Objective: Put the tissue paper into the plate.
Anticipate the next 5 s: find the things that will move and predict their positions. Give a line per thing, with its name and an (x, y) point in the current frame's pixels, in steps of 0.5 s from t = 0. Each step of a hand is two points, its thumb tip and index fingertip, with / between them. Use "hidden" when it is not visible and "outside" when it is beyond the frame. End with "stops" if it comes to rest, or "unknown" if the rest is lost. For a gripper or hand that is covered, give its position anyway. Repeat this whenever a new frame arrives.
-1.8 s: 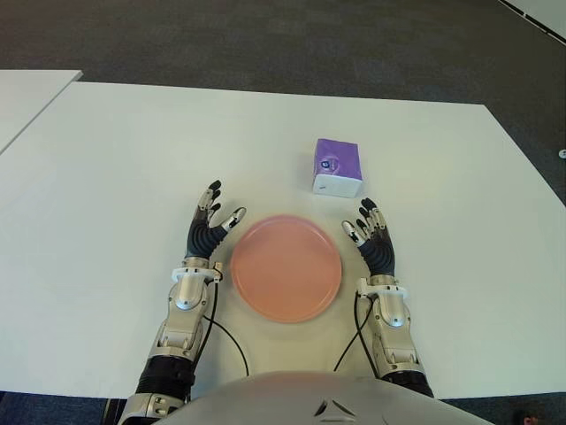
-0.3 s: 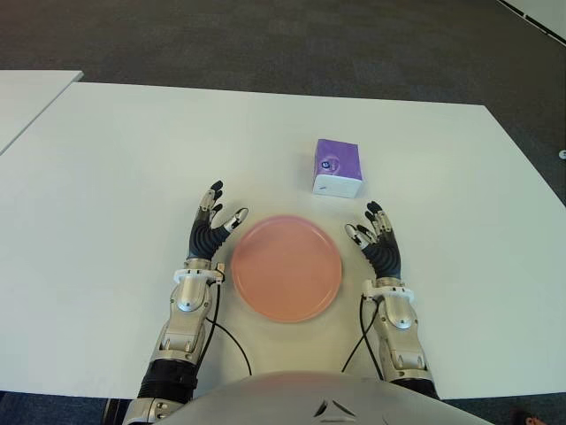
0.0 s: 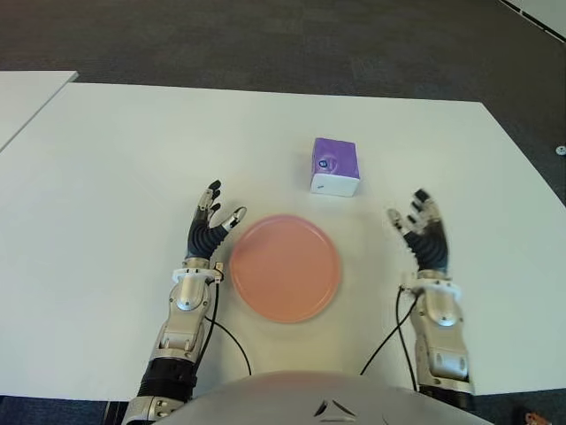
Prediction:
right robot hand: (389, 211)/(420, 189) (412, 145)/(470, 101) (415, 83)/(477, 29) (383, 56)/(419, 6) (353, 79)/(377, 27) (332, 118)/(349, 69) (328, 142)/(341, 95) (333, 150)/(344, 105) (334, 155)/(345, 113) (331, 164)/(342, 124) (324, 170)/(334, 132)

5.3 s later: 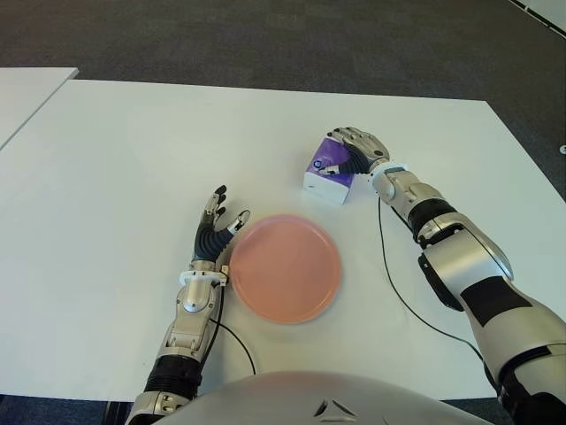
right robot hand: (318, 172)/(327, 135) (312, 175)/(320, 137) (310, 175)/(317, 137) (309, 174)/(316, 135) (308, 166)/(317, 129) (310, 166)/(319, 128) (304, 183)/(311, 142) (299, 198)/(303, 155) (298, 207)/(299, 163) (303, 205)/(304, 161) (317, 192)/(322, 148)

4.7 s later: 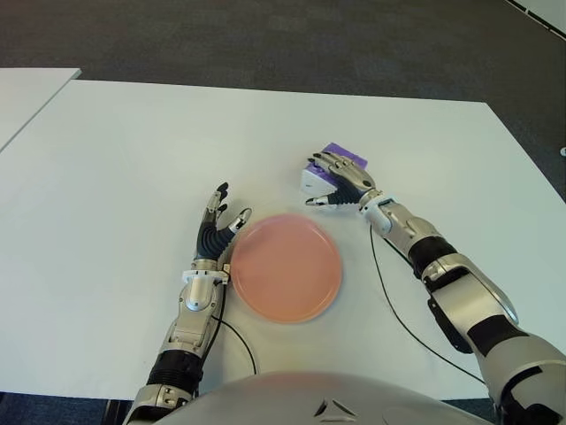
right robot hand: (306, 203)/(308, 159) (324, 185)/(332, 141) (333, 172)/(343, 126) (339, 163)/(352, 115) (341, 162)/(355, 117) (323, 176)/(331, 136) (314, 187)/(317, 147) (314, 186)/(316, 145) (317, 169)/(327, 128) (327, 157)/(339, 115) (333, 159)/(344, 119)

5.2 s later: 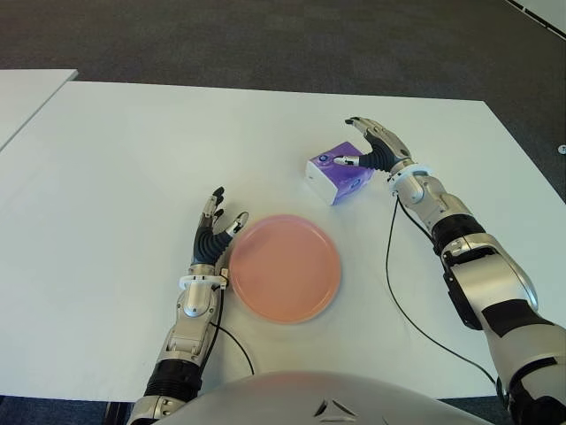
purple tissue pack: (339, 173) (339, 173) (336, 175) (334, 176) (332, 177) (330, 178) (325, 180) stops
left robot hand: (247, 213)/(222, 188) (247, 213)/(222, 188) (246, 213)/(221, 189) (246, 213)/(221, 189) (246, 214)/(221, 189) (245, 214)/(220, 189) (244, 216)/(220, 190) (242, 217)/(217, 192) (239, 220)/(215, 194) stops
right robot hand: (333, 160)/(345, 121) (331, 174)/(340, 137) (325, 186)/(332, 149) (322, 190)/(327, 153) (318, 190)/(324, 153) (315, 190)/(322, 153) (309, 198)/(316, 158) (306, 207)/(313, 163) stops

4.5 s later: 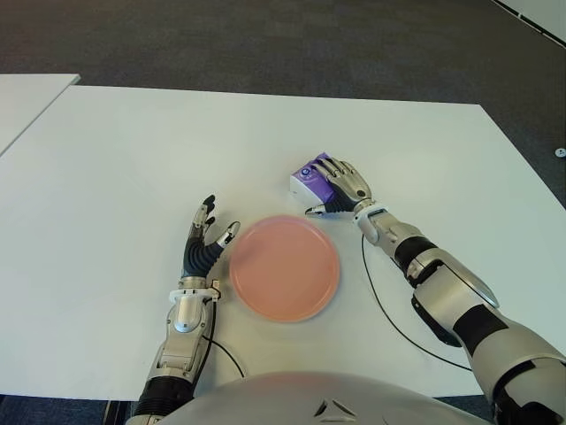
purple tissue pack: (321, 183) (324, 184) (326, 184) (330, 185) (333, 186) (338, 187) (340, 188) (342, 189) (343, 189) (351, 185) (363, 162)
right robot hand: (305, 212)/(311, 166) (305, 211)/(314, 165) (304, 209)/(317, 165) (306, 207)/(323, 166) (308, 205)/(328, 167) (312, 205)/(334, 169) (315, 205)/(337, 170) (316, 205)/(338, 170) (317, 204)/(340, 169) (326, 195)/(352, 165) (340, 167)/(370, 140)

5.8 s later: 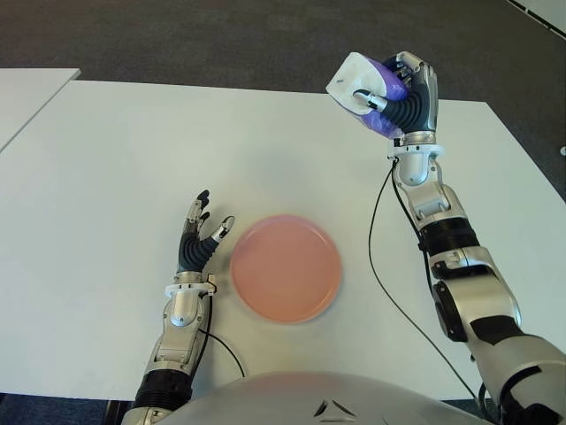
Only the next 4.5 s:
purple tissue pack: (370, 94) (347, 124) (312, 184) (298, 229) (291, 255) (296, 246) (296, 242) (298, 240) (296, 243) (284, 254)
right robot hand: (354, 93)/(384, 64) (330, 126)/(353, 89) (294, 193)/(307, 147) (283, 248)/(283, 196) (276, 279)/(269, 225) (279, 266)/(276, 217) (278, 259)/(277, 213) (279, 256)/(280, 211) (279, 259)/(281, 215) (279, 276)/(269, 223)

